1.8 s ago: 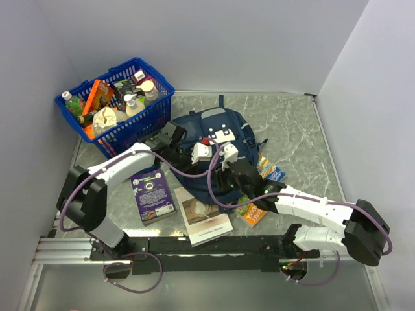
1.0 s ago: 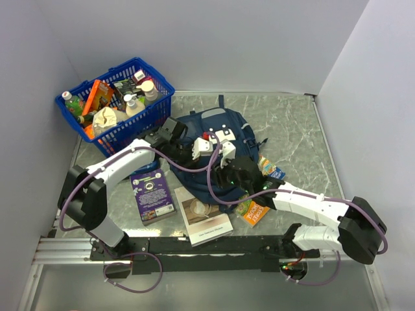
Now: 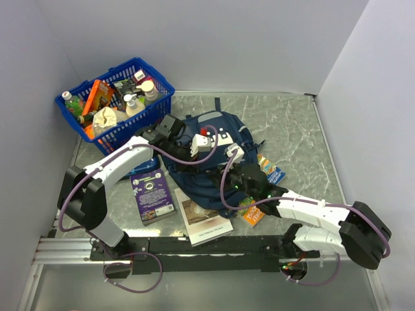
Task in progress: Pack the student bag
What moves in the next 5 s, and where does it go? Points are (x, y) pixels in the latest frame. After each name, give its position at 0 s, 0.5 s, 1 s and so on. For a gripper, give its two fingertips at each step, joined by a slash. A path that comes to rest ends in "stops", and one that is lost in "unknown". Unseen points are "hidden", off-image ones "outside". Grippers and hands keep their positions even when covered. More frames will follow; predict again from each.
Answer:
robot's right gripper: (207, 176)/(213, 172) (206, 176)/(209, 174) (209, 174)/(209, 174) (218, 170)/(219, 170) (210, 175)/(217, 170) (210, 173)/(215, 170) (207, 177)/(213, 174) (206, 178)/(212, 175) (211, 175)/(211, 175) (228, 173)/(228, 173) (237, 174)/(237, 174)

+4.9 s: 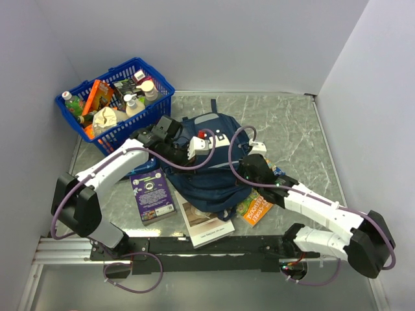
navy blue backpack: (207, 163) (206, 163) (205, 164) (204, 165) (204, 165) (204, 166) (204, 167) (201, 169) (198, 173) (198, 176) (197, 179)
blue illustrated book: (263, 170) (263, 170) (263, 170) (263, 170) (262, 170) (259, 175) (255, 179) (258, 178) (260, 178) (262, 180) (264, 183)
robot's left gripper: (195, 173)/(195, 173) (190, 171)/(190, 176) (206, 161)/(206, 179) (219, 170)/(223, 182) (223, 181)/(223, 181) (222, 179)/(222, 180) (219, 183)/(219, 183) (216, 181)/(215, 182) (217, 185)/(217, 185) (210, 198)/(210, 198) (205, 202)/(205, 203)
robot's right gripper: (236, 174)/(236, 174) (242, 174)/(242, 174) (232, 181)/(232, 181) (232, 184)/(232, 184) (234, 184)/(234, 184) (243, 178)/(243, 178) (242, 172)/(242, 172) (236, 168)/(236, 168) (244, 148)/(251, 150) (246, 151)/(256, 154) (235, 162)/(242, 164)

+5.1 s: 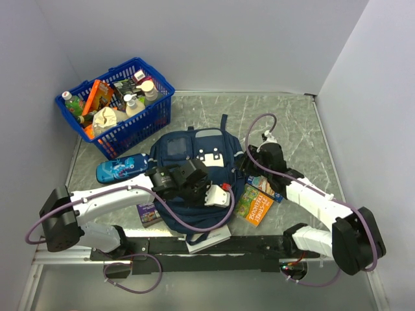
navy blue backpack: (197, 179) (197, 179) (197, 179) (197, 179) (199, 175) (201, 172) (201, 171) (200, 171) (198, 173) stops
blue illustrated book: (264, 183) (265, 183) (265, 183) (266, 183) (265, 183) (267, 180) (270, 175) (269, 176) (266, 183) stops
robot's left gripper: (205, 203)/(205, 203) (208, 202)/(208, 202) (209, 201)/(209, 201) (210, 200)/(209, 201) (210, 187)/(210, 188) (210, 183)/(211, 184) (211, 177)/(211, 177) (208, 186)/(208, 186) (208, 189)/(208, 189) stops
robot's right gripper: (234, 163)/(241, 166) (233, 168)/(240, 172) (235, 161)/(239, 163) (235, 160)/(237, 161) (243, 161)/(243, 161) (242, 171)/(242, 171) (245, 189)/(245, 189) (244, 163)/(252, 167) (232, 164)/(241, 169) (235, 163)/(244, 171) (238, 160)/(243, 165)

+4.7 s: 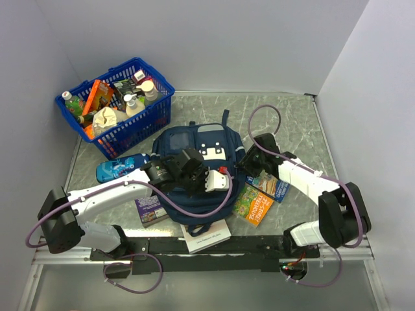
navy blue backpack: (198, 173) (198, 174) (198, 174) (197, 175) (198, 175) (203, 175) (209, 175) (209, 173) (211, 166) (207, 170) (207, 170)
robot's left gripper: (208, 190)/(208, 190) (207, 191)/(207, 191) (207, 192)/(207, 192) (208, 191)/(208, 192) (208, 192)/(208, 192) (209, 184)/(209, 185) (208, 184)/(208, 184) (207, 178)/(207, 178) (213, 160)/(213, 161) (200, 184)/(200, 185) (199, 184)/(199, 185)
robot's right gripper: (237, 165)/(243, 170) (238, 159)/(244, 164) (238, 159)/(244, 165) (236, 162)/(240, 167) (238, 164)/(238, 164) (245, 167)/(245, 167) (248, 176)/(248, 176) (243, 180)/(243, 180) (248, 170)/(248, 170) (244, 187)/(249, 189) (236, 178)/(242, 176)

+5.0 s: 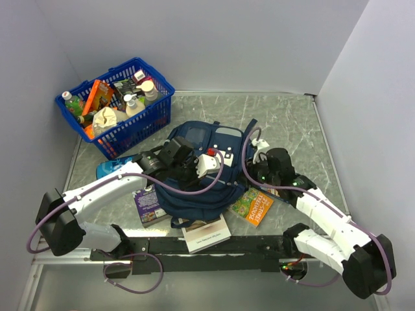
navy blue backpack: (207, 170) (206, 170) (205, 171) (204, 171) (205, 171) (206, 171) (213, 169) (217, 166) stops
blue illustrated book: (274, 184) (275, 182) (278, 178) (279, 177) (279, 175) (279, 174) (279, 176) (280, 178) (280, 179) (280, 180) (279, 183)
robot's left gripper: (199, 184)/(199, 185) (198, 185)/(198, 185) (196, 184)/(196, 184) (196, 184)/(196, 185) (203, 176)/(203, 176) (205, 178)/(205, 179) (218, 173)/(218, 173) (226, 163)/(227, 164) (230, 168)/(230, 168) (224, 154)/(234, 168) (157, 113)/(175, 130)
robot's right gripper: (236, 178)/(242, 176) (232, 184)/(237, 181) (232, 189)/(237, 187) (234, 188)/(234, 188) (231, 193)/(231, 193) (234, 189)/(234, 189) (229, 193)/(229, 193) (211, 184)/(211, 184) (197, 190)/(197, 190) (196, 199)/(203, 192) (176, 184)/(192, 166)

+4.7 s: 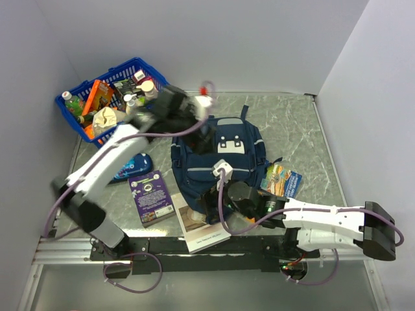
blue patterned pencil case: (124, 168) (124, 168) (124, 168) (124, 168) (124, 168) (124, 168) (128, 168) (136, 170) (142, 171) (145, 168) (168, 158)
blue basket of groceries: (117, 107) (117, 107) (117, 107) (117, 107) (117, 107) (117, 107) (119, 106) (126, 105) (130, 104) stops
purple book: (152, 198) (152, 198) (152, 198) (152, 198) (152, 198) (152, 198) (153, 200) (154, 206) (154, 211) stops
robot's left gripper: (203, 136)/(215, 152) (106, 122)/(129, 134) (84, 173)/(102, 172) (88, 176)/(104, 171) (90, 181)/(104, 176) (99, 173)/(112, 171) (101, 172)/(112, 171) (116, 169)/(127, 172) (116, 170)/(127, 173) (108, 171)/(123, 177) (111, 129)/(126, 146)
robot's right gripper: (196, 200)/(212, 185) (158, 158)/(174, 145) (151, 150)/(165, 145) (149, 152)/(163, 149) (145, 146)/(159, 145) (148, 154)/(162, 154) (144, 157)/(159, 157) (144, 162)/(157, 161) (153, 172)/(159, 171) (157, 170)/(162, 169) (173, 160)/(179, 158)

